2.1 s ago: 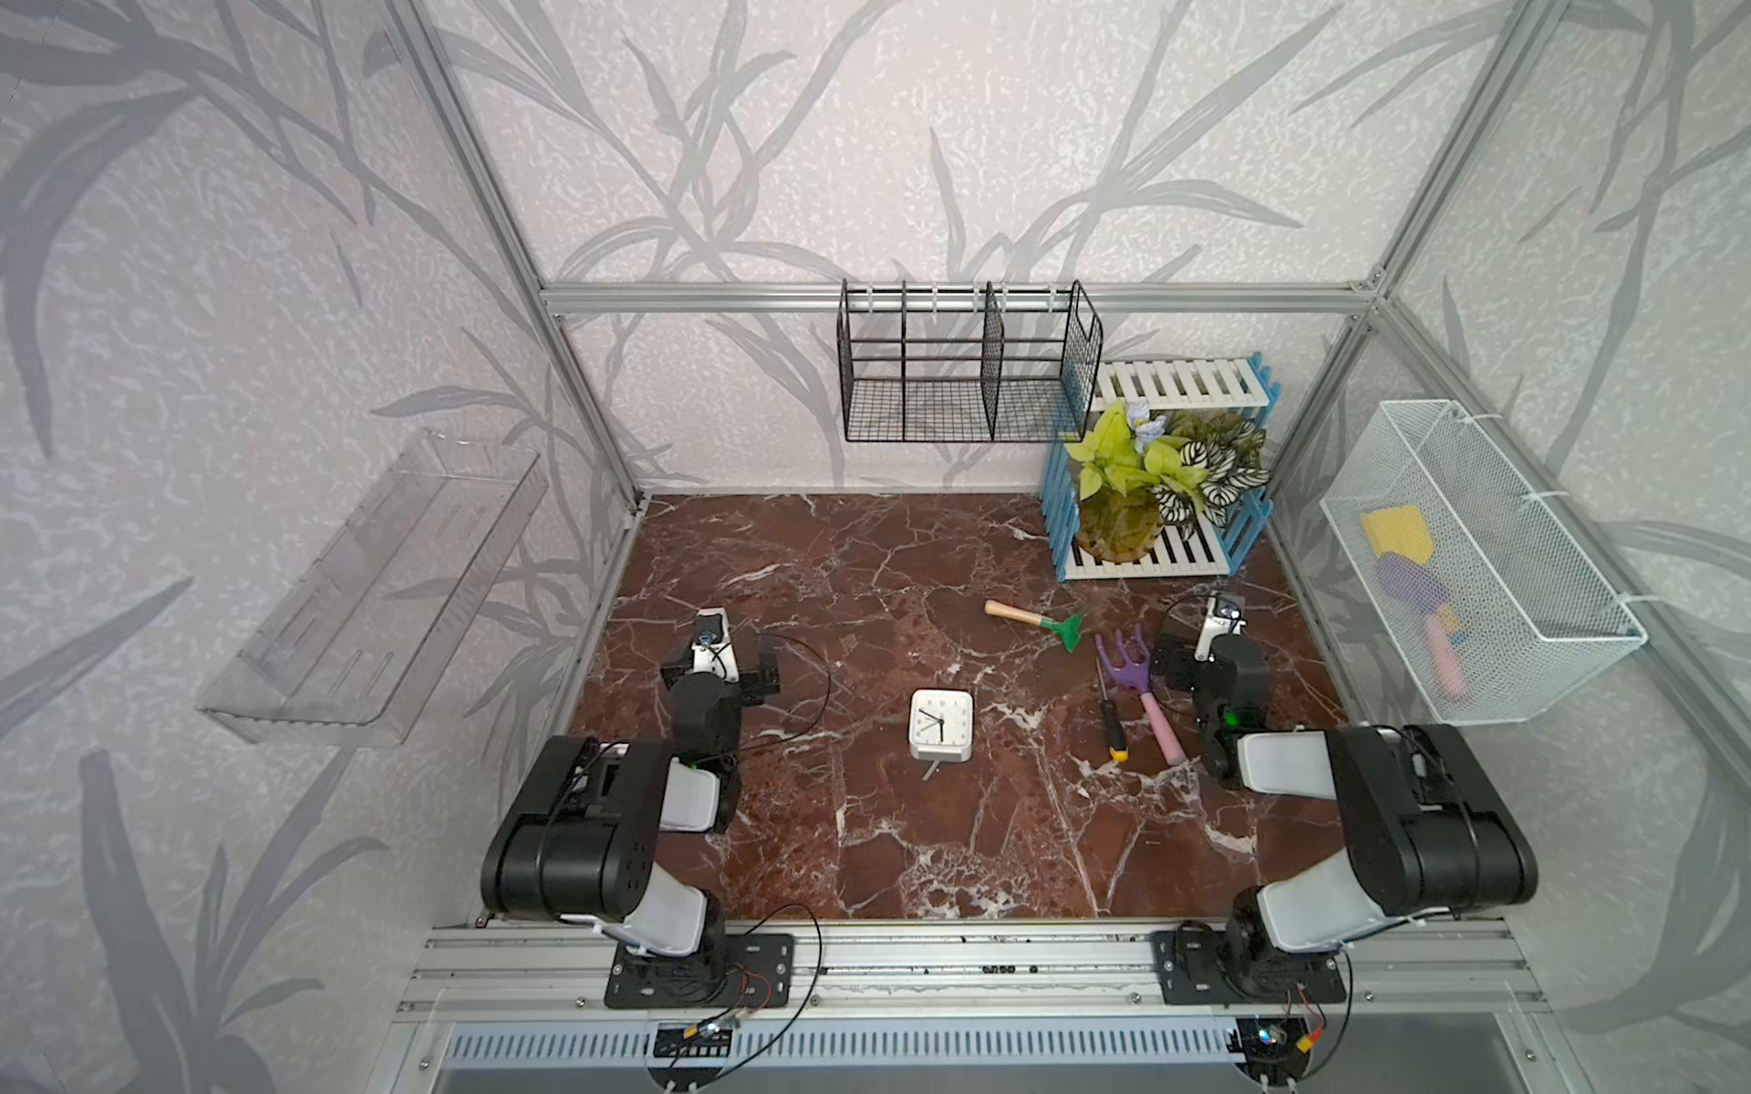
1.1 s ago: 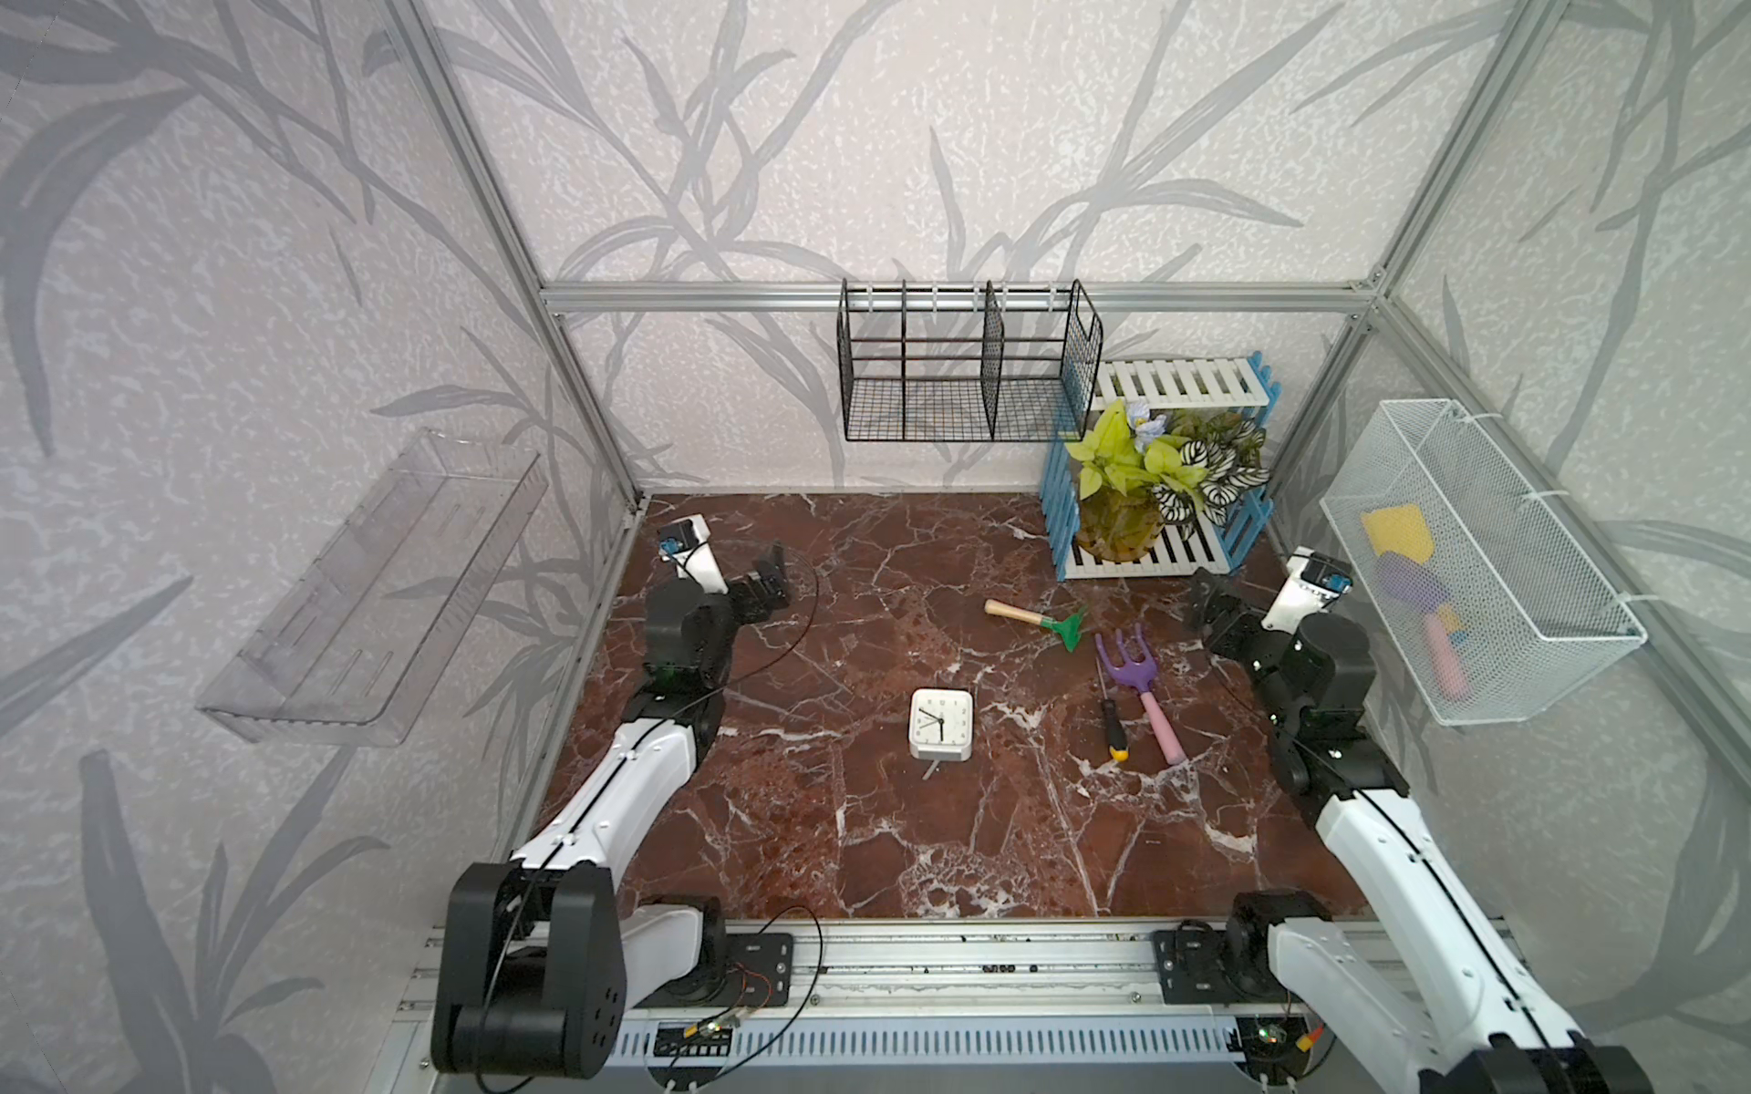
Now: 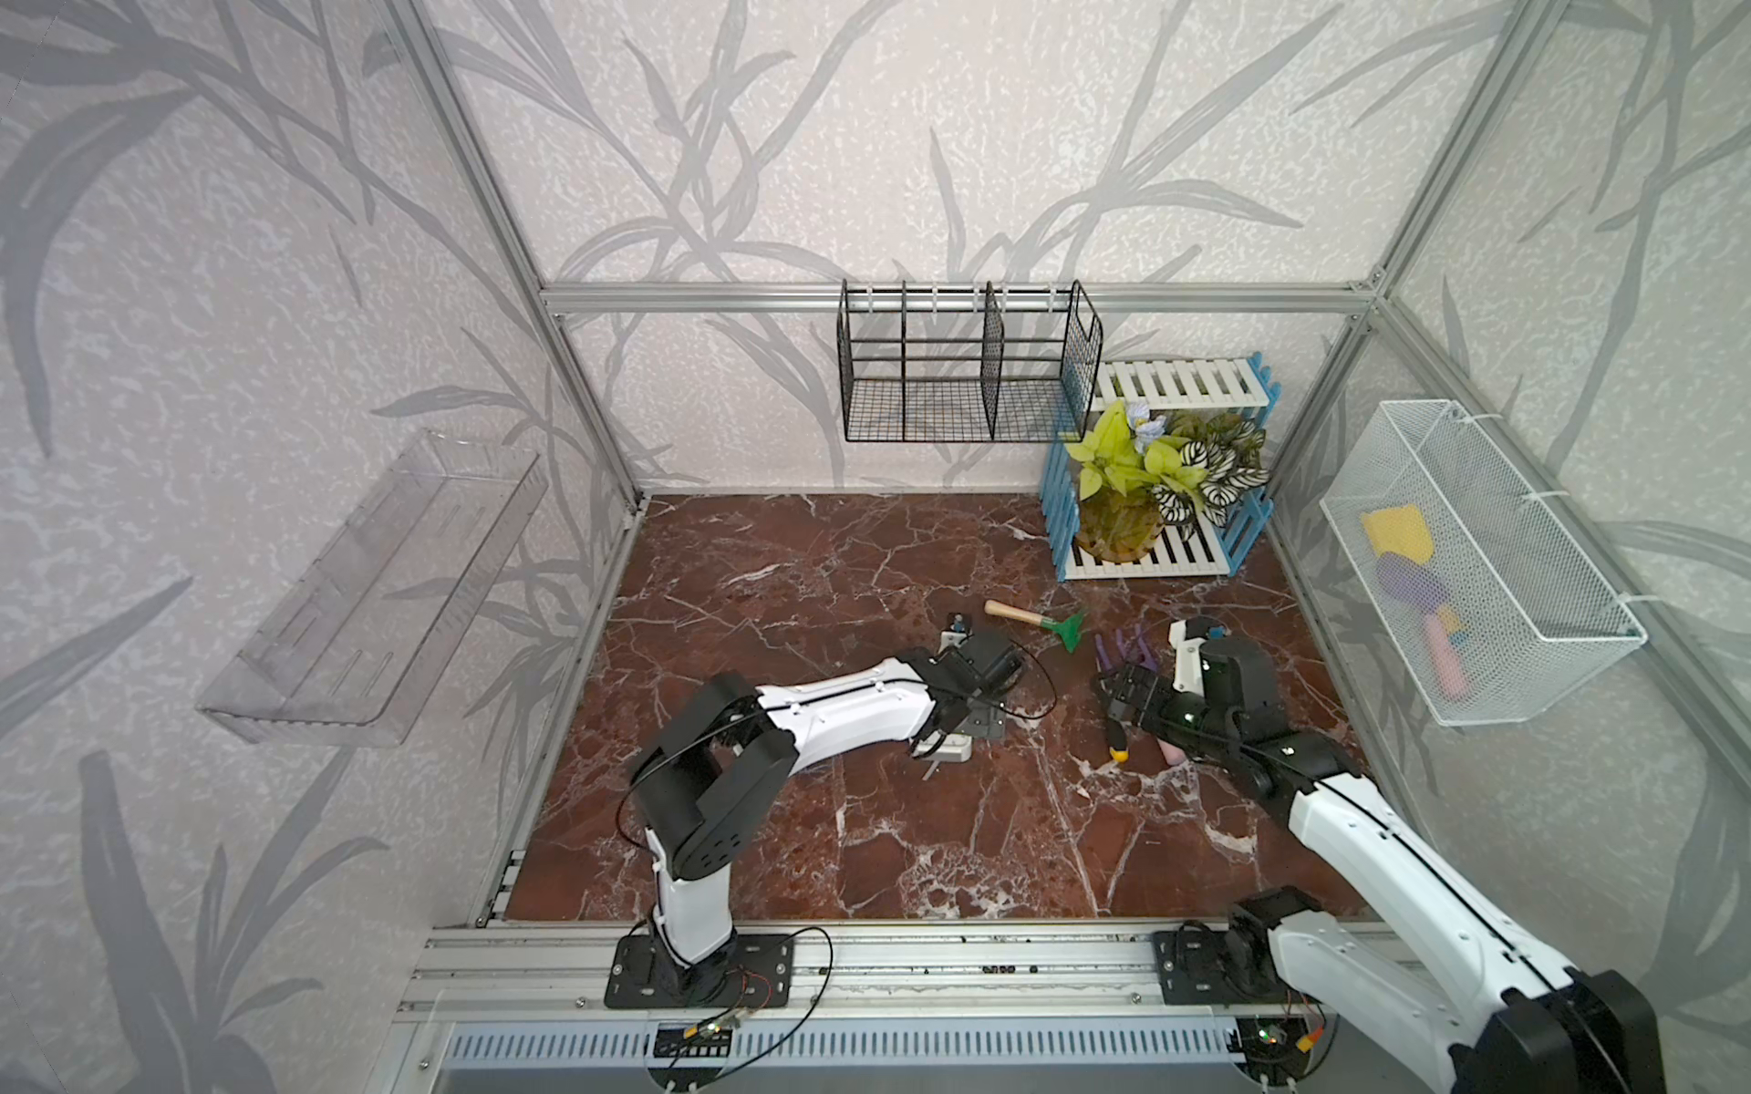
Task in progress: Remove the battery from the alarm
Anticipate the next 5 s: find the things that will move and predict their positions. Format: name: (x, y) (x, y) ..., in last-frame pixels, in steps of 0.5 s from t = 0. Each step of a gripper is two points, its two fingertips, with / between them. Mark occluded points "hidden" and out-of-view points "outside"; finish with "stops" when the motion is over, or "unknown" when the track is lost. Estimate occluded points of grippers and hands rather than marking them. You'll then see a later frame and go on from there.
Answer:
white square alarm clock: (941, 722) (941, 722) (941, 722) (941, 722) (942, 722) (946, 724) (954, 721) (967, 703) (967, 692) (995, 707) (1061, 744)
left gripper: (993, 695)/(985, 736) (987, 695)/(978, 736) (984, 695)/(974, 738) (982, 695)/(970, 739) (980, 699)/(966, 742) (981, 706)/(967, 748) (979, 707)/(968, 748) (973, 687)/(971, 730) (977, 677)/(980, 722) (928, 671)/(936, 713) (807, 654)/(826, 692)
right gripper: (1100, 678)/(1105, 714) (1100, 678)/(1105, 713) (1099, 676)/(1105, 711) (1097, 676)/(1105, 711) (1097, 676)/(1103, 711) (1094, 677)/(1103, 713) (1094, 672)/(1103, 709) (1071, 655)/(1077, 696) (1008, 665)/(1020, 703) (1001, 699)/(1024, 718) (1042, 752)/(1086, 736)

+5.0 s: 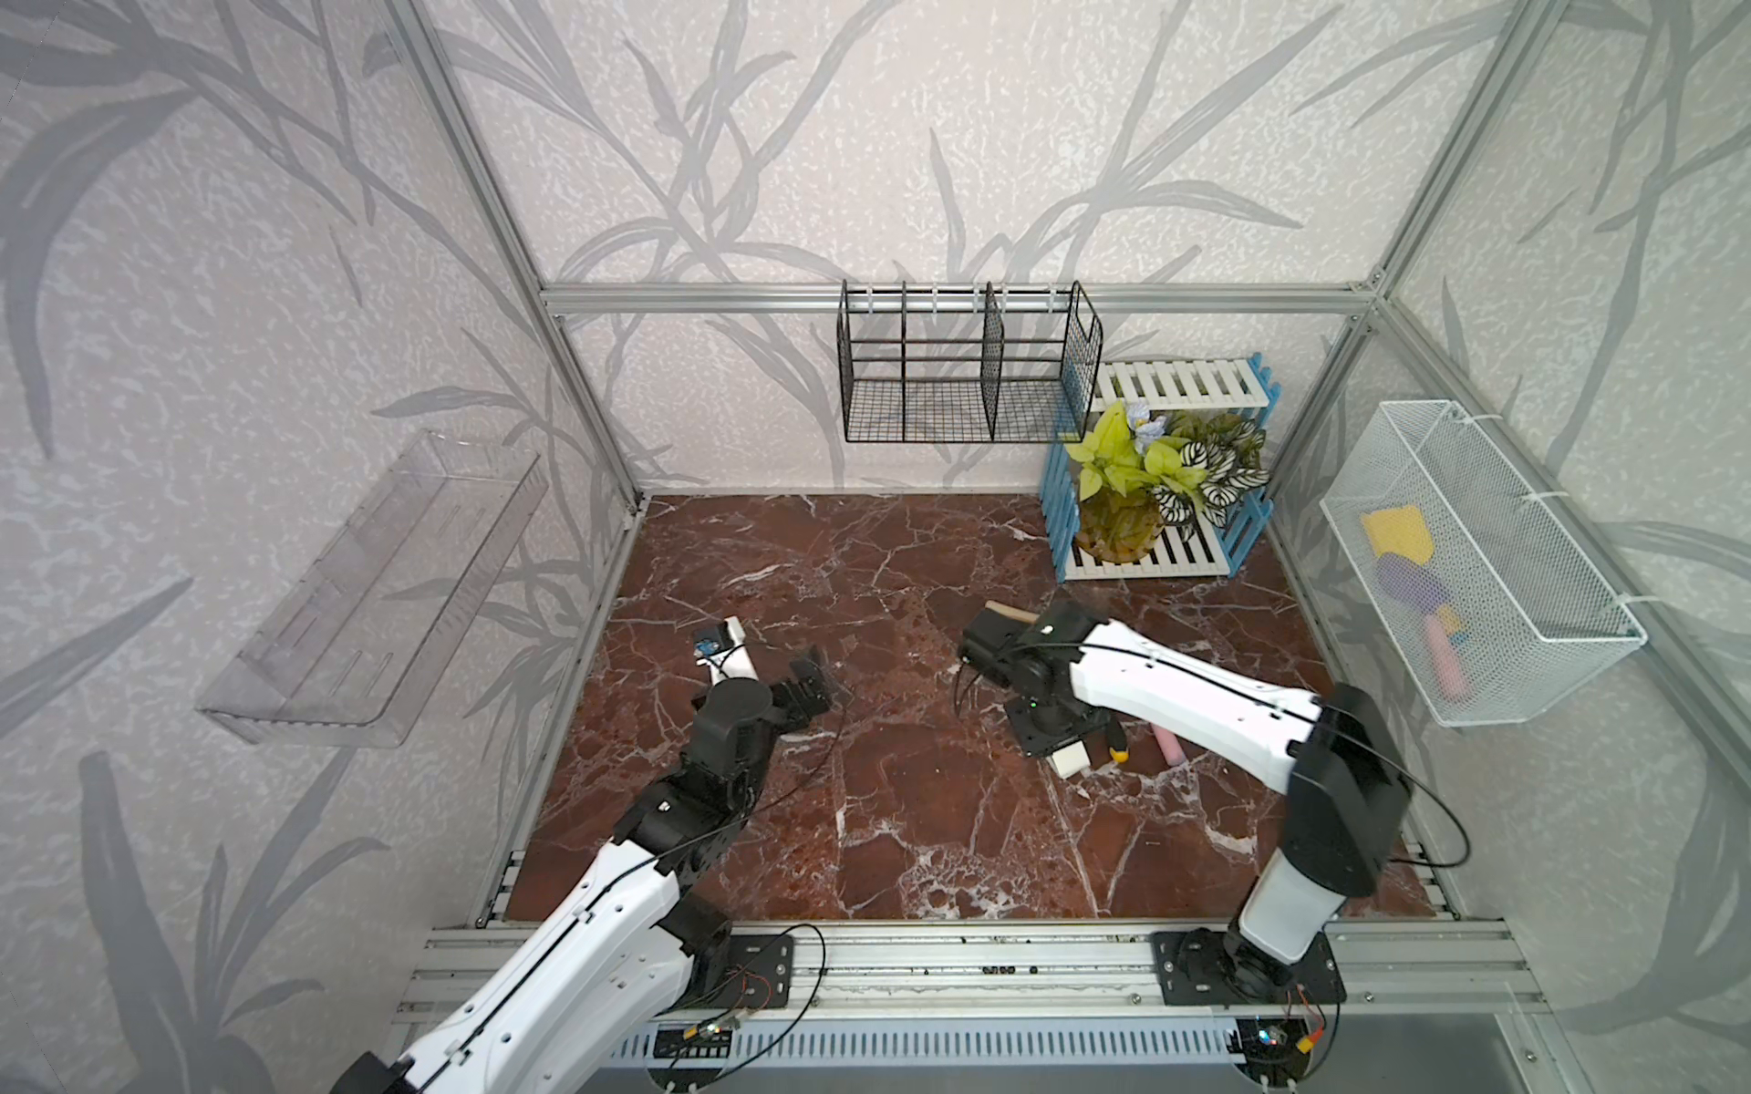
white square alarm clock: (1061, 744) hidden (977, 738) (980, 738) (983, 735) (986, 732) (988, 729) (990, 725) (993, 722) (999, 725) (983, 738)
left gripper: (807, 654)/(826, 692) (752, 651)/(780, 689) (804, 648)/(823, 686) (955, 711)/(955, 758) (967, 709)/(963, 760) (980, 707)/(972, 762) stops
right gripper: (1042, 752)/(1086, 736) (914, 782)/(955, 779) (968, 711)/(988, 749) (1042, 706)/(1053, 728) (1033, 701)/(1043, 726) (1024, 697)/(1032, 725) (1017, 694)/(1025, 723) (1015, 692)/(1023, 719) (1018, 686)/(1026, 714) (1034, 692)/(1042, 719) (1029, 702)/(1042, 731)

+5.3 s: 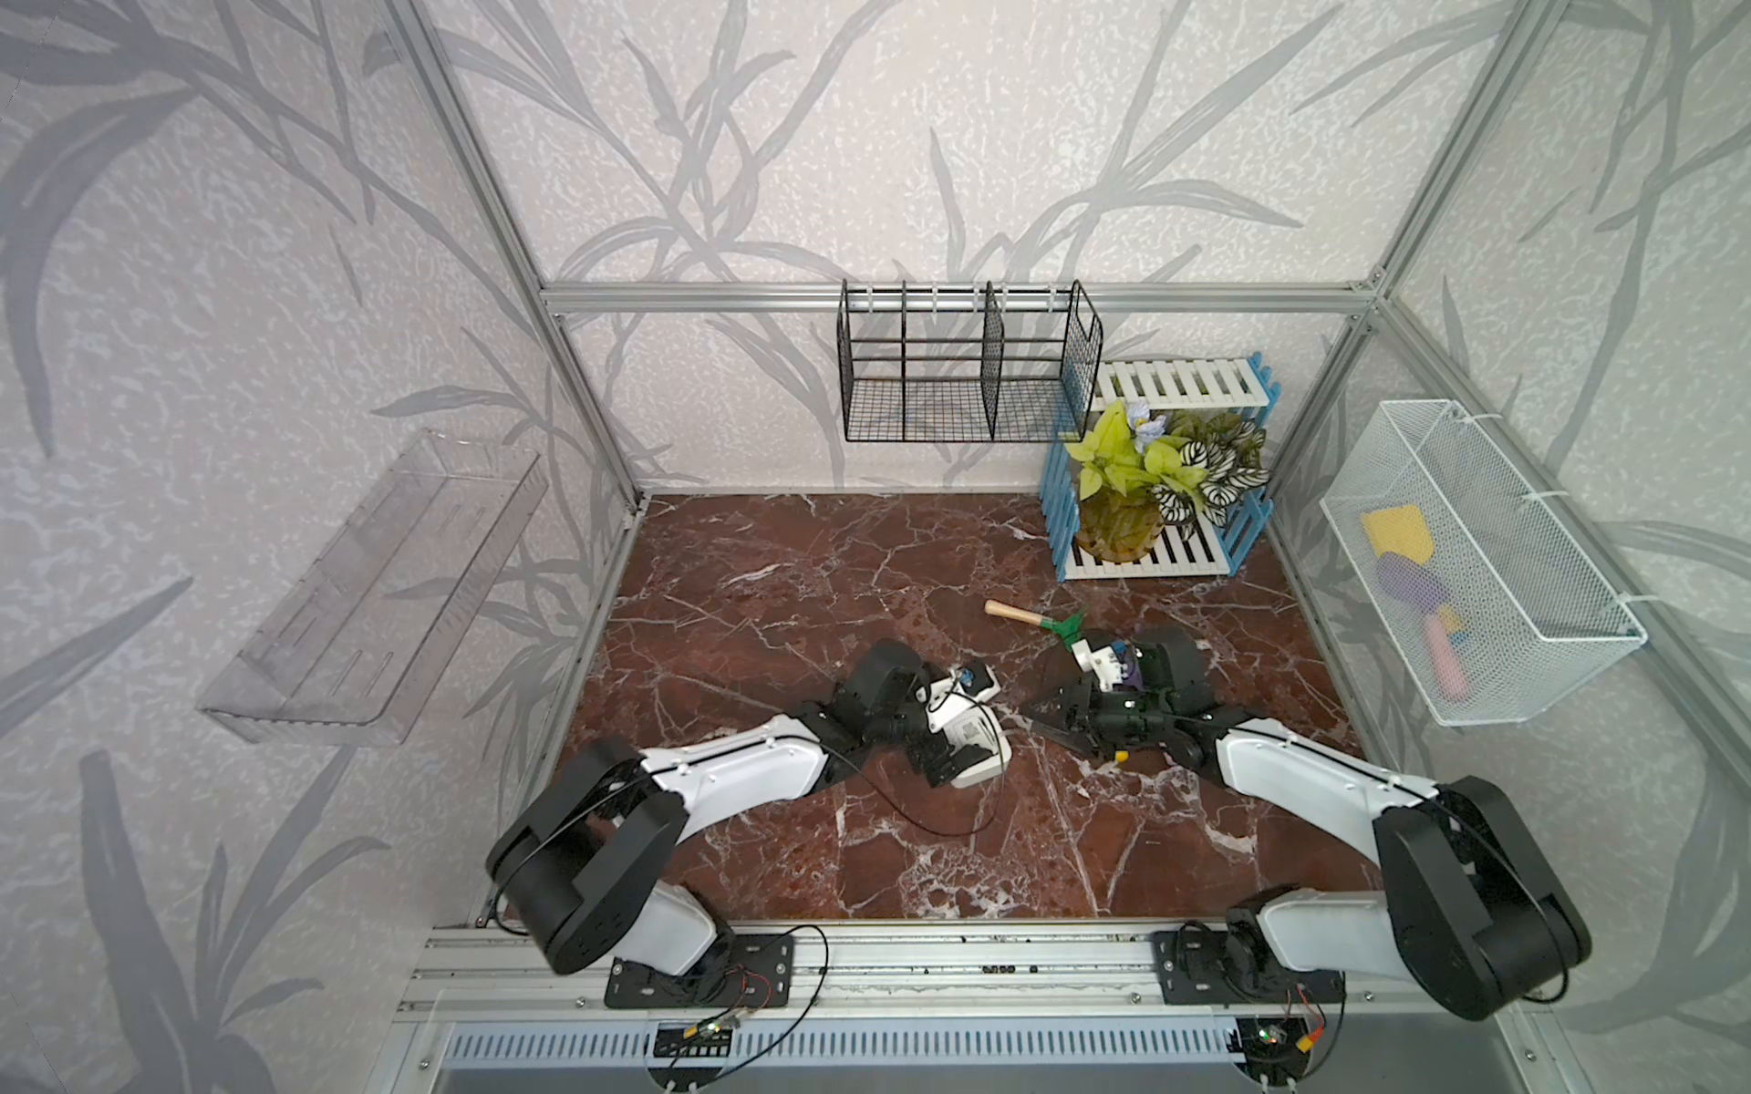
small white battery cover: (977, 741) (976, 741) (974, 741) (974, 738) (974, 736) (974, 734) (977, 729) (1056, 734) (1064, 762) stops
black and yellow screwdriver: (1111, 717) (1111, 717) (1111, 717) (1111, 717) (1111, 717) (1111, 717) (1111, 717) (1111, 717) (1111, 717) (1111, 717) (1093, 682)
left gripper: (988, 719)/(977, 763) (946, 729)/(934, 764) (927, 733)/(921, 757) (948, 730)/(940, 751) (954, 717)/(950, 734) (960, 717)/(958, 732) (966, 719)/(963, 732) (1047, 721)/(1044, 735) (1043, 709)/(1040, 731) (951, 666)/(944, 704) (935, 639)/(920, 680)
right gripper: (1026, 708)/(1042, 738) (994, 705)/(1006, 731) (974, 713)/(990, 735) (971, 722)/(988, 741) (971, 724)/(988, 741) (971, 723)/(989, 741) (980, 710)/(999, 730) (1112, 693)/(1127, 721) (1137, 712)/(1155, 740) (1111, 725)/(1135, 731) (1094, 699)/(1110, 708)

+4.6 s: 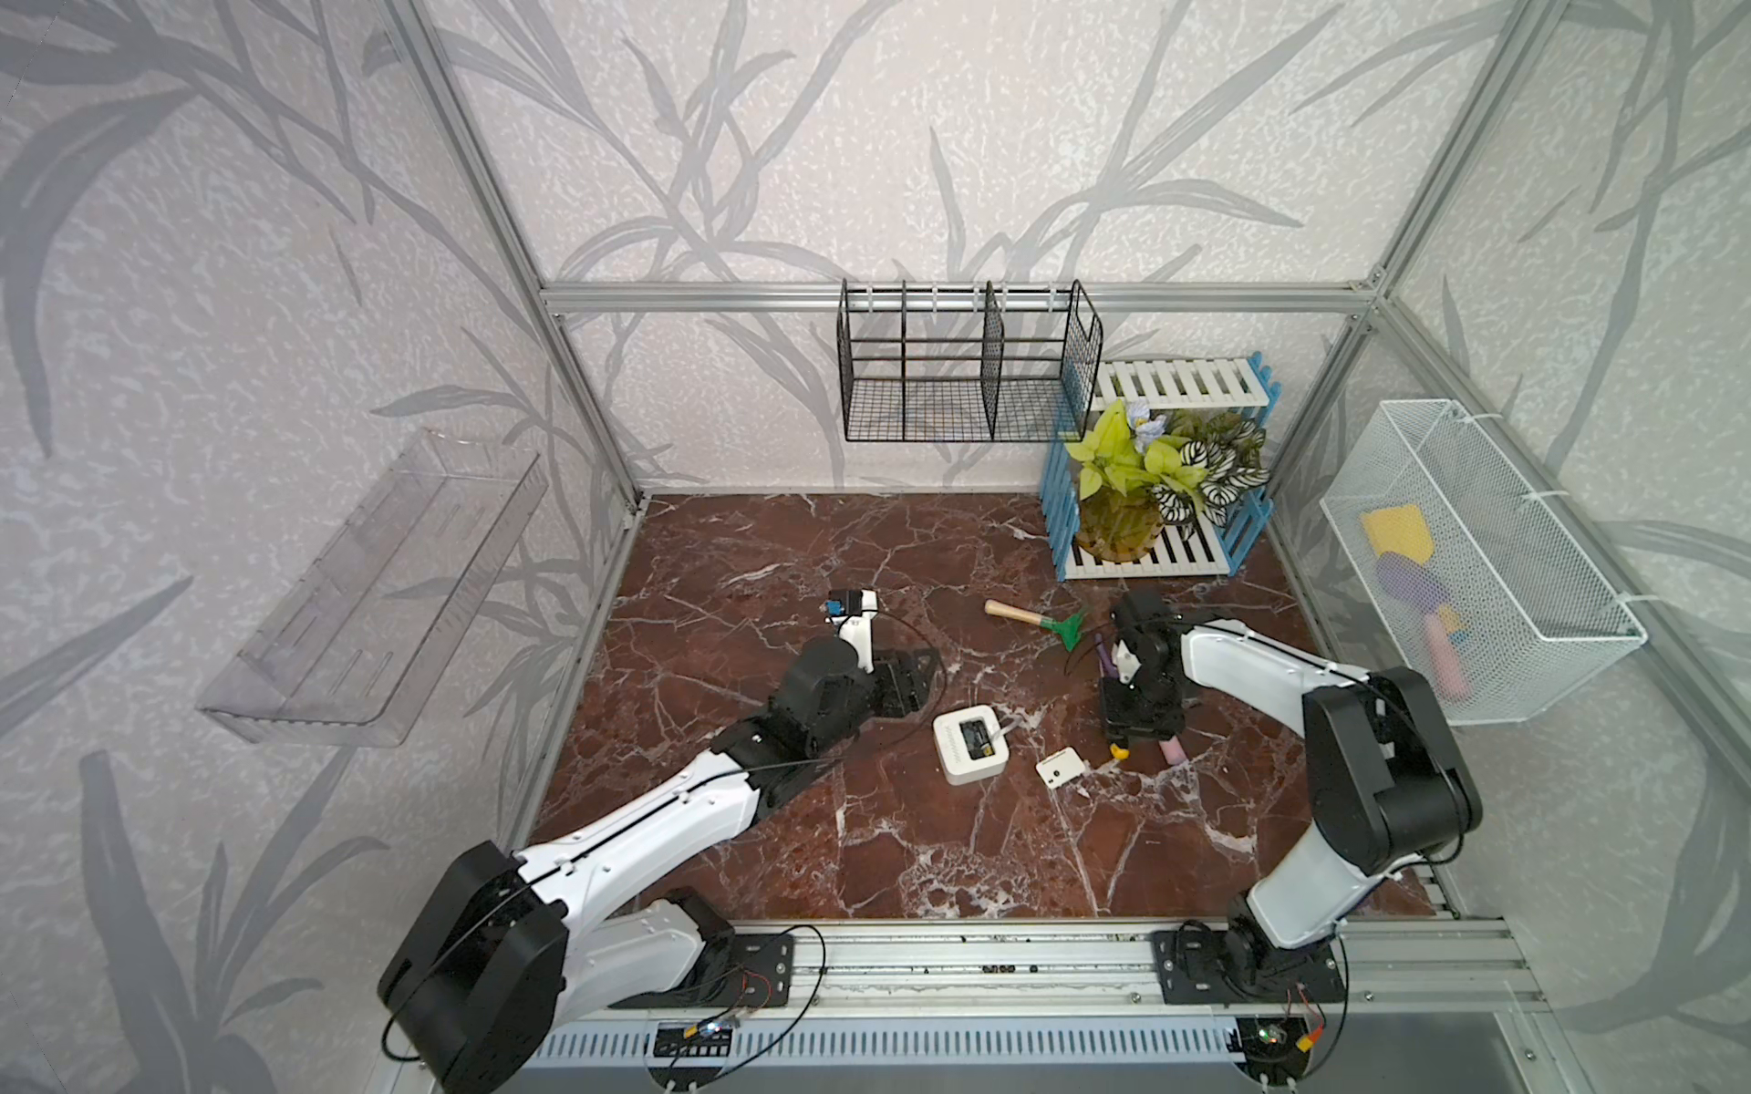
black and yellow screwdriver: (1111, 717) (1089, 673) (1050, 682) (1042, 675) (1037, 596) (1028, 553) (1050, 566) (1079, 630) (1100, 719) (1091, 724) (1078, 736)
left gripper: (930, 656)/(922, 697) (936, 635)/(919, 676) (1000, 623)/(990, 657) (1014, 610)/(1004, 645) (995, 532)/(1004, 553) (983, 490)/(999, 504) (959, 528)/(968, 548) (949, 615)/(949, 654) (958, 714)/(949, 777) stops
right gripper: (1105, 728)/(1130, 728) (1092, 692)/(1105, 703) (1053, 697)/(1064, 714) (1047, 689)/(1060, 708) (1059, 597)/(1063, 624) (1045, 549)/(1048, 574) (1058, 567)/(1065, 587) (1079, 629)/(1087, 648) (1086, 711)/(1092, 730) (1078, 718)/(1085, 737) (1064, 730)/(1072, 749)

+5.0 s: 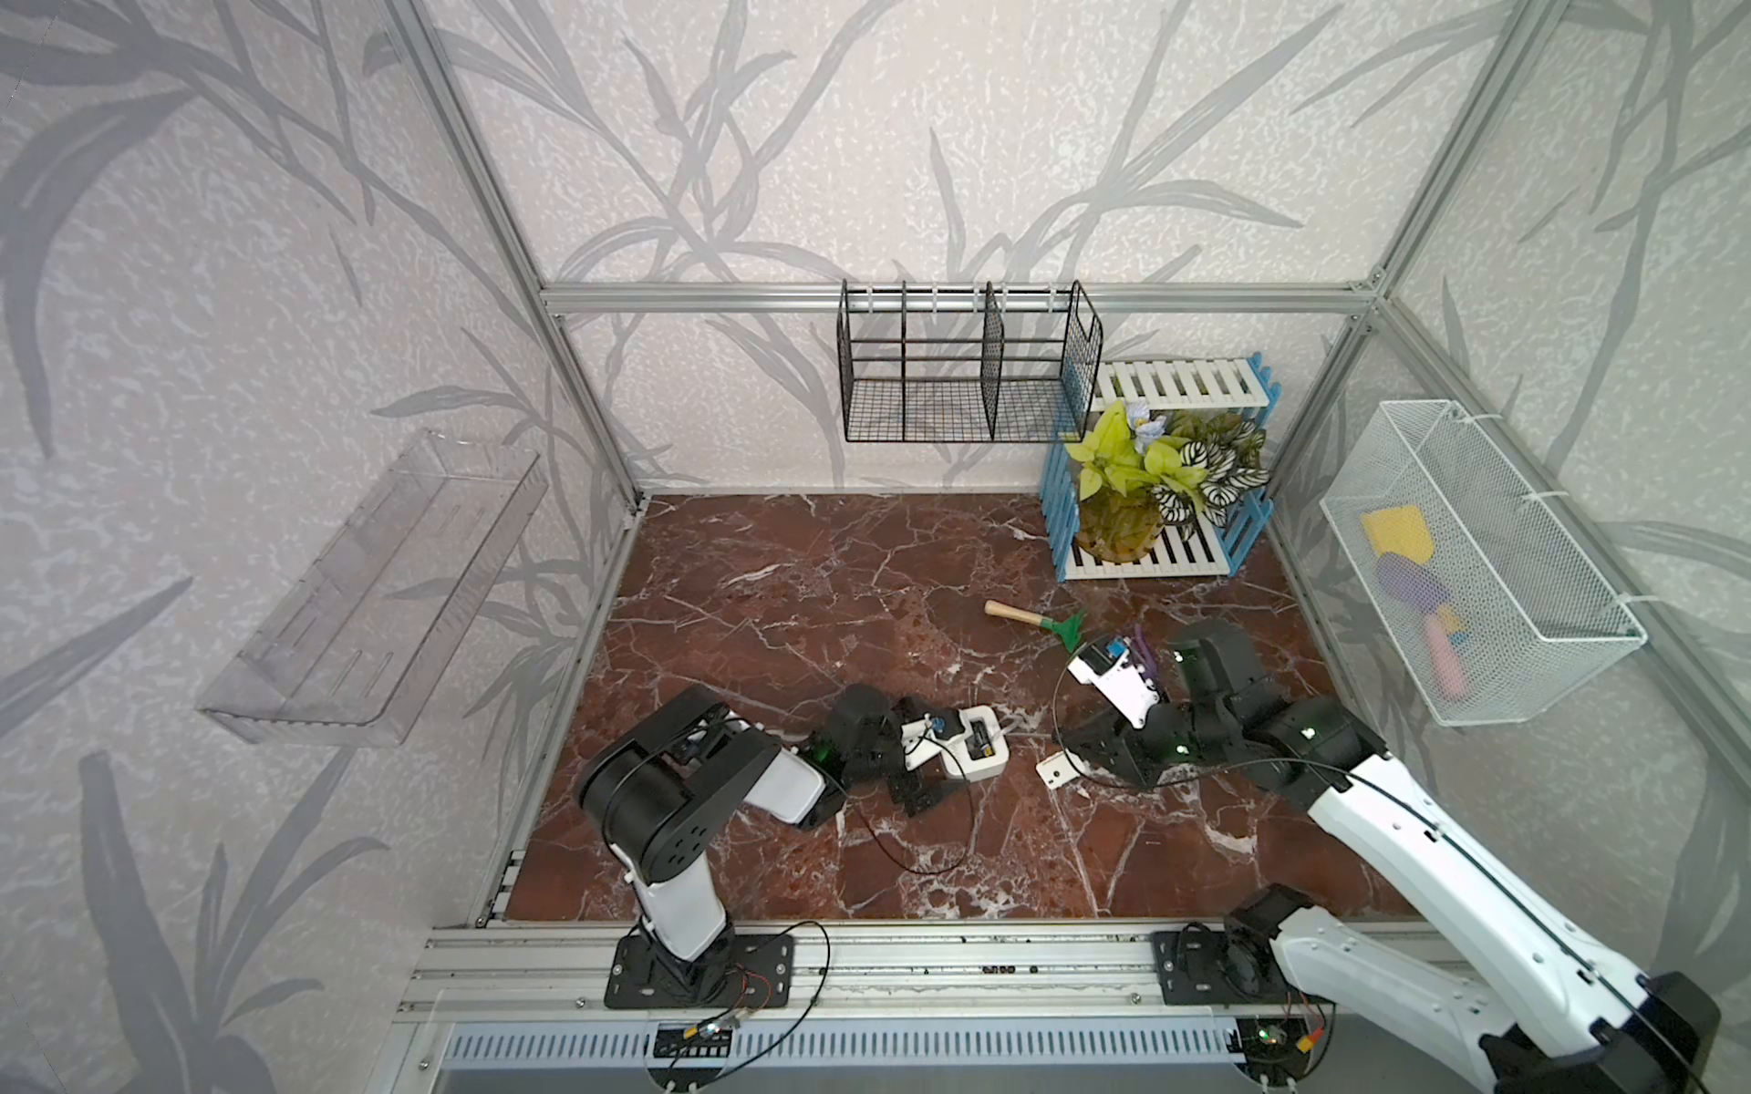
white square alarm clock: (971, 747) (974, 741) (968, 738) (968, 740) (968, 741) (967, 739) (961, 737) (949, 734) (931, 729) (925, 725) (938, 733)
black and yellow screwdriver: (1078, 736) (1059, 758) (1040, 758) (1032, 755) (1023, 752) (1019, 754) (1011, 757) hidden hidden hidden hidden
small dark battery: (982, 738) (982, 736) (977, 733) (977, 734) (977, 736) (975, 734) (969, 731) (958, 728) (940, 723) stops
left gripper: (960, 722)/(955, 785) (963, 722)/(966, 782) (955, 719)/(966, 779) (955, 721)/(966, 781) (955, 722)/(966, 782) (953, 720)/(964, 782) (944, 719)/(960, 779) (924, 717)/(949, 775) (902, 712)/(931, 772) stops
right gripper: (1064, 730)/(1072, 749) (1059, 752)/(1064, 769) (1045, 755)/(1042, 774) (1037, 752)/(1033, 771) (1029, 749)/(1023, 769) (1025, 749)/(1017, 769) (1017, 753)/(1007, 770) (1000, 753)/(989, 771) (987, 757)/(974, 773) (996, 769)/(980, 783) (1024, 767)/(1007, 779)

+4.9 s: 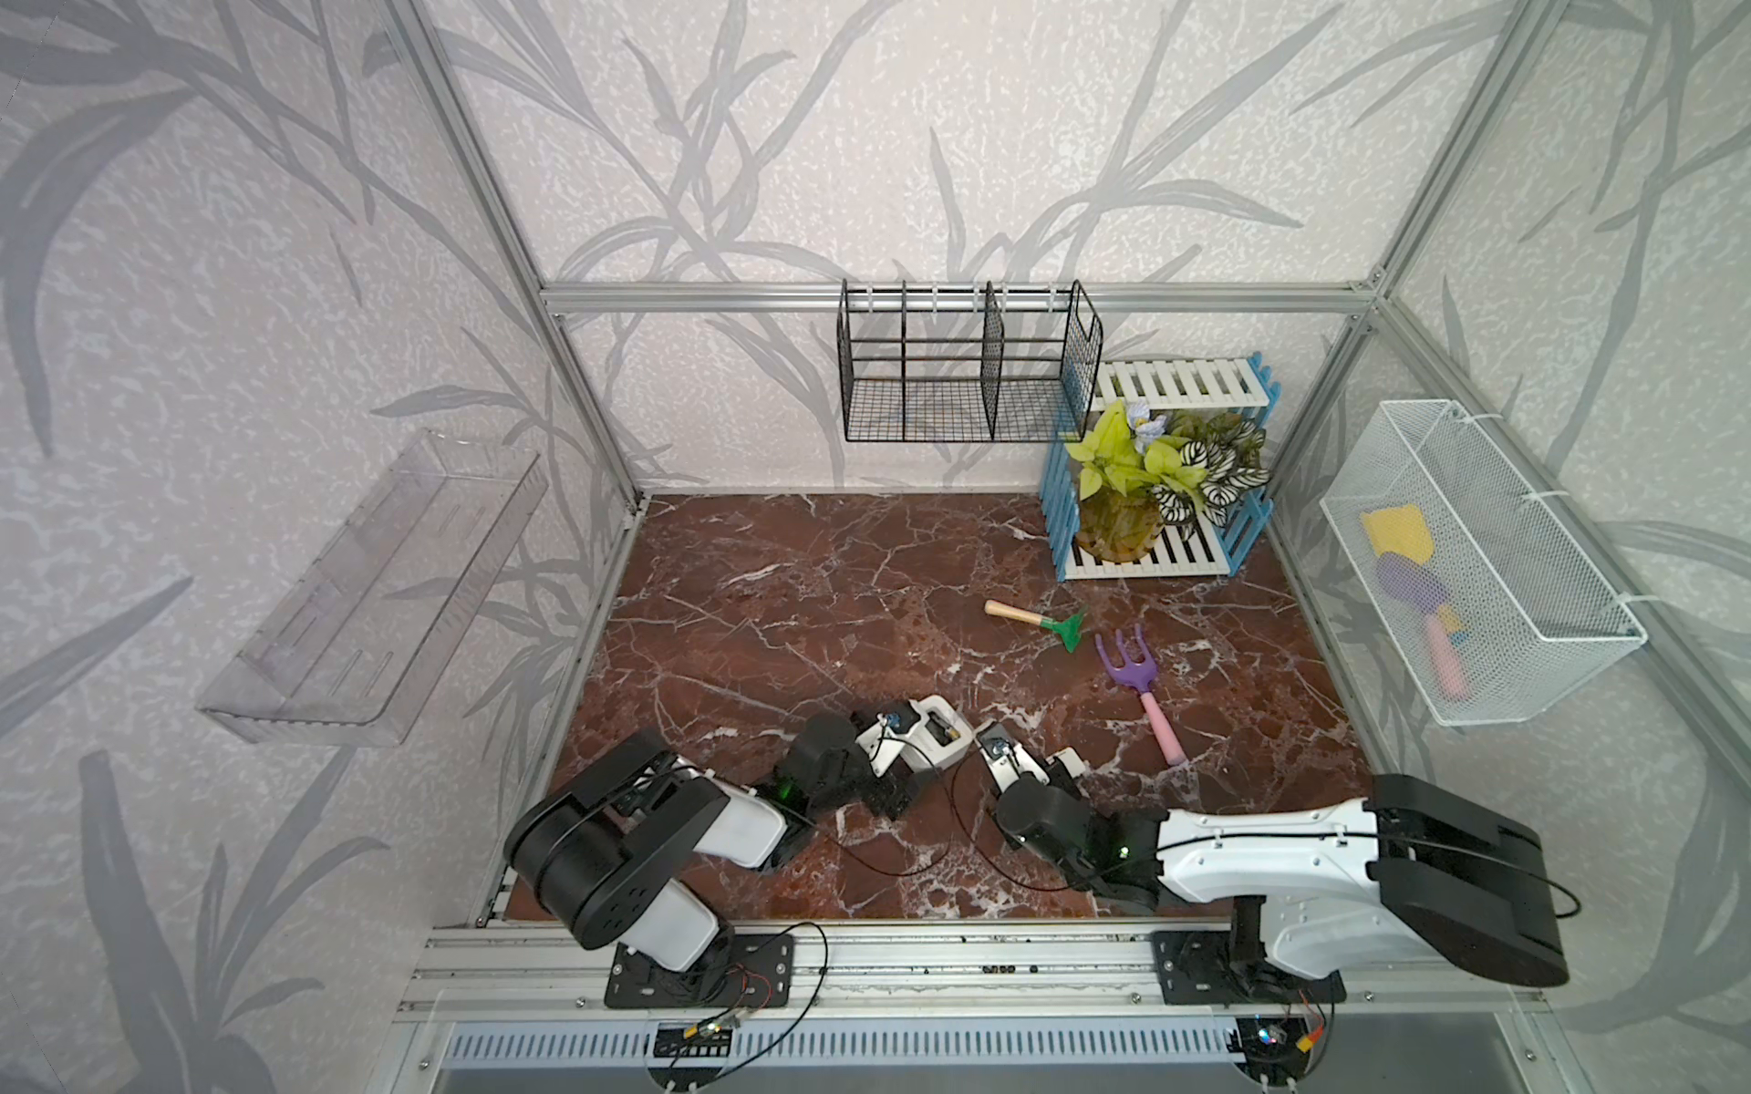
white square alarm clock: (936, 733) (945, 733) (963, 723) (968, 733) (963, 773) (966, 740) (923, 695) (906, 662) (916, 665) stops
black and yellow screwdriver: hidden (1084, 749) (1087, 740) (1102, 717) (1110, 705) (1101, 700) (1078, 700) (1068, 693) (1078, 686) (1072, 711) (1061, 706)
left gripper: (900, 714)/(930, 774) (914, 716)/(940, 774) (944, 705)/(959, 758) (967, 712)/(945, 761) (967, 743)/(929, 806) (961, 711)/(942, 780) (909, 668)/(921, 727) (885, 640)/(914, 693) (895, 645)/(922, 700) (900, 651)/(922, 708) (892, 654)/(916, 714)
right gripper: (1012, 769)/(996, 782) (1069, 759)/(1053, 769) (1095, 742)/(1079, 750) (1112, 720)/(1095, 728) (1121, 710)/(1104, 718) (1112, 706)/(1096, 714) (1091, 706)/(1074, 714) (1082, 699)/(1066, 707) (1092, 692)/(1075, 700) (1084, 714)/(1067, 722) (1072, 711)/(1056, 719)

